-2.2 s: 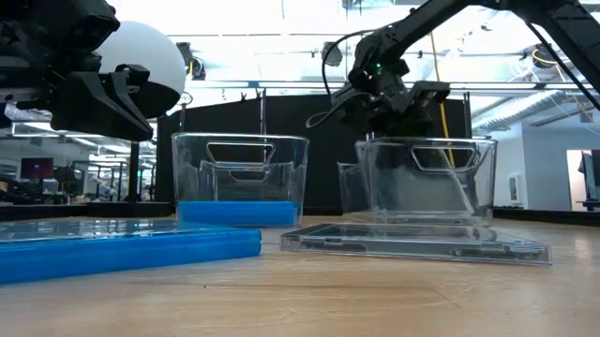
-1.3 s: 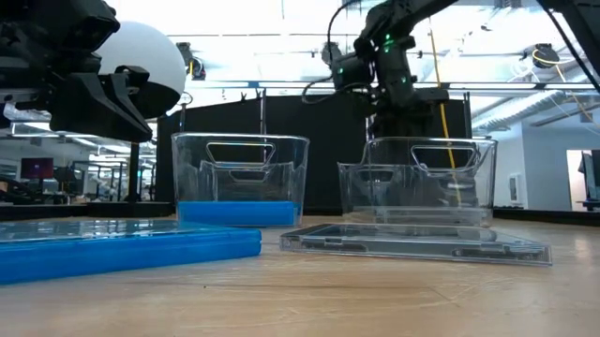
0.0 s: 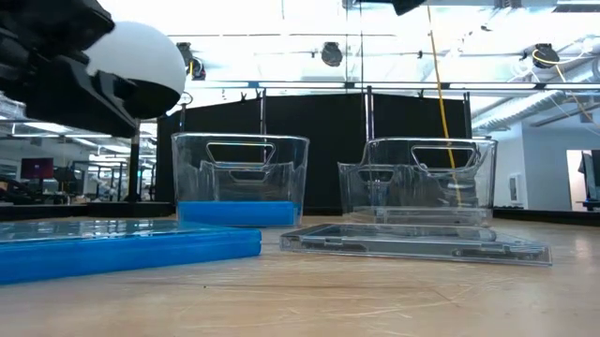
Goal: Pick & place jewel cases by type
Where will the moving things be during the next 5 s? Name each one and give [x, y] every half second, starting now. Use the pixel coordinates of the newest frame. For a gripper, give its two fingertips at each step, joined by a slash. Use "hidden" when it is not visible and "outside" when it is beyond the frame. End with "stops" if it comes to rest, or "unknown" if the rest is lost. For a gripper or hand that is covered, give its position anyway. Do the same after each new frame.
left gripper: [132, 137]/[137, 129] [79, 128]/[85, 121] [52, 140]/[59, 133] [41, 161]/[47, 151] [23, 140]/[27, 121] [2, 117]/[3, 86] [11, 178]/[20, 165] [12, 215]/[25, 210] [23, 197]/[36, 192] [12, 210]/[17, 182] [0, 241]/[24, 202]
right gripper: [361, 0]/[367, 0] [346, 29]/[348, 23] [321, 38]/[319, 28] [267, 60]/[262, 49] [267, 87]/[261, 77] [331, 81]/[328, 73] [257, 198]/[251, 187] [218, 255]/[210, 244] [233, 194]/[224, 185] [250, 181]/[243, 174] [259, 216]/[252, 210]

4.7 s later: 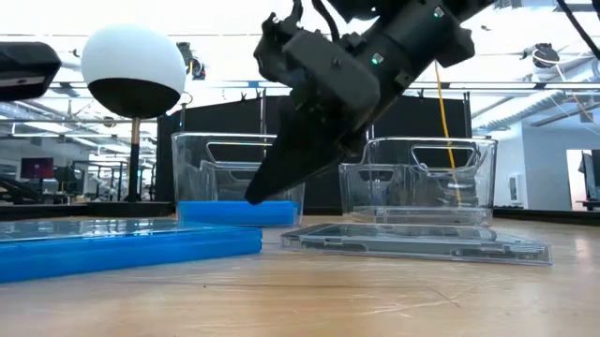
blue disc case: [103, 245] [112, 245] [110, 247] [107, 250] [109, 238] [98, 174] [74, 114] [56, 7] hidden hidden [258, 0]
clear jewel case with black tray: [412, 242] [412, 242] [421, 245] [430, 249] [435, 252] stops
left gripper: [0, 229]/[0, 187] [0, 248]/[39, 212] [2, 251]/[49, 211] [4, 253]/[58, 211] [19, 247]/[68, 201] [89, 195]/[118, 166] [56, 165]/[75, 139] outside outside outside outside
right gripper: [253, 203]/[246, 197] [262, 225]/[256, 219] [255, 231]/[248, 224] [247, 237]/[240, 229] [243, 242]/[235, 231] [237, 238]/[228, 227] [224, 190]/[219, 180] [212, 16]/[218, 12] [227, 6]/[237, 0] [223, 14]/[236, 0] [219, 9]/[238, 0]

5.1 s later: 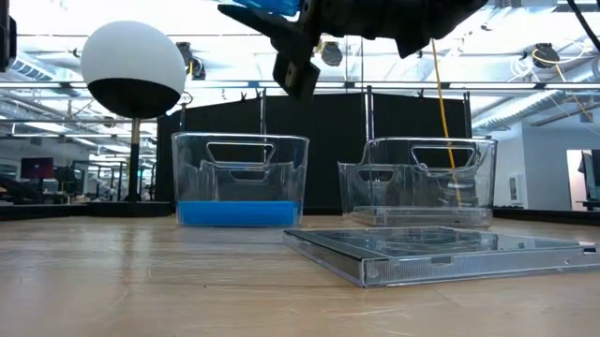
blue disc case: [258, 0] [248, 2] hidden [231, 34] [243, 51] [244, 47] [244, 33] [270, 81] [254, 134] [248, 169] [237, 173]
left gripper: outside outside outside outside outside outside [80, 58]/[89, 56] [89, 73]/[97, 71] stops
right gripper: [218, 7]/[239, 0] [230, 0]/[234, 0] [225, 0]/[230, 0] [267, 35]/[266, 28] [275, 52]/[276, 46] [276, 50]/[277, 43] [274, 40]/[276, 35] [293, 73]/[290, 68] [279, 120]/[273, 115] [265, 153]/[258, 145] [279, 160]/[257, 141]

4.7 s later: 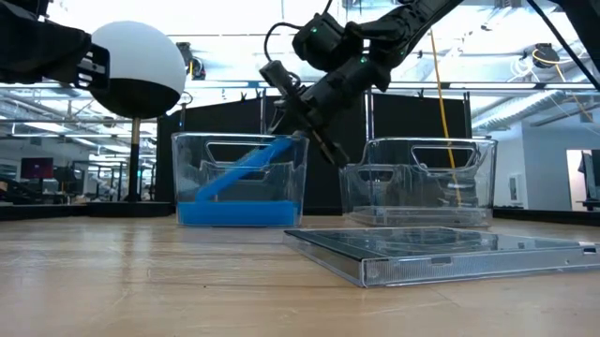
blue disc case: [242, 171] [233, 174] [235, 189] [236, 197] stops
left gripper: [89, 76]/[97, 74] [91, 77]/[98, 76] [95, 80]/[103, 78] [112, 95]/[117, 90] [142, 108]/[146, 101] [192, 63]/[195, 55] [253, 131]/[269, 110] [280, 203]/[305, 166] [295, 234]/[322, 192] [309, 258]/[337, 212] [328, 260]/[346, 213]
right gripper: [275, 162]/[254, 143] [282, 158]/[260, 140] [318, 107]/[305, 90] [338, 74]/[336, 64] [363, 88]/[363, 82] [426, 92]/[425, 84] [499, 98]/[495, 89] [517, 198]/[511, 191] [510, 229]/[504, 223] [501, 238]/[494, 232] [479, 237]/[472, 231]

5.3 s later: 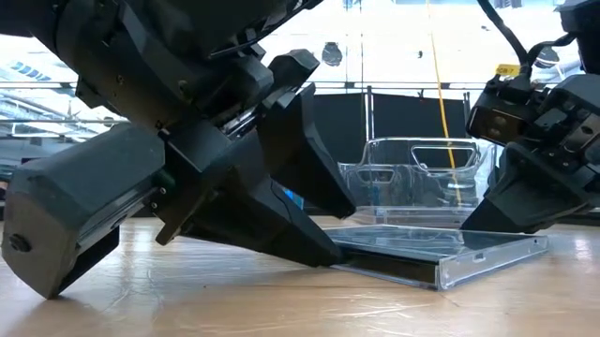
clear jewel case with black tray: [417, 251] [413, 249] [410, 247] [408, 248] [410, 245] [419, 238] [424, 237] [426, 243] [427, 250] [412, 249] [392, 247]
left gripper: [338, 260]/[351, 213] [341, 254]/[352, 202] [344, 248]/[354, 191] [308, 252]/[332, 200] [276, 250]/[311, 204] [264, 233]/[299, 194] [269, 229]/[301, 189] [299, 245]/[325, 192] [329, 261]/[350, 195] [322, 258]/[338, 207] [307, 251]/[317, 221]
right gripper: [466, 237]/[459, 230] [466, 237]/[459, 230] [466, 237]/[459, 230] [477, 237]/[470, 230] [500, 239]/[492, 231] [538, 240]/[528, 233] [547, 240]/[536, 233] [512, 237]/[502, 230] [478, 235]/[469, 227] [472, 236]/[464, 229] [474, 239]/[465, 231]

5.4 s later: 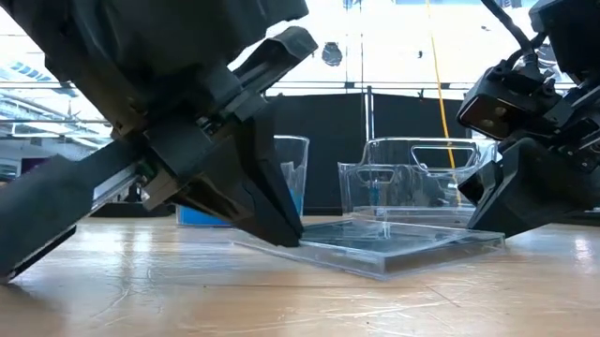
clear jewel case with black tray: [377, 245] [424, 229] [450, 229] [462, 240] [474, 251] [477, 253] [473, 257] [463, 263] [458, 265] [463, 269] [476, 275]
left gripper: [294, 245]/[301, 232] [329, 208]/[334, 196] [341, 199]/[346, 188] [336, 208]/[343, 200] [332, 218]/[340, 211] [325, 239]/[346, 208] [323, 261]/[357, 207] [314, 269]/[351, 217] [312, 268]/[341, 219] [322, 259]/[343, 214] [339, 245]/[353, 205]
right gripper: [475, 241]/[467, 233] [544, 255]/[534, 246] [572, 244]/[563, 236] [573, 216]/[564, 208] [574, 189]/[566, 181] [511, 192]/[504, 184] [490, 227]/[482, 220] [473, 236]/[465, 230] [473, 237]/[466, 230] [516, 241]/[511, 233] [586, 247]/[585, 238]

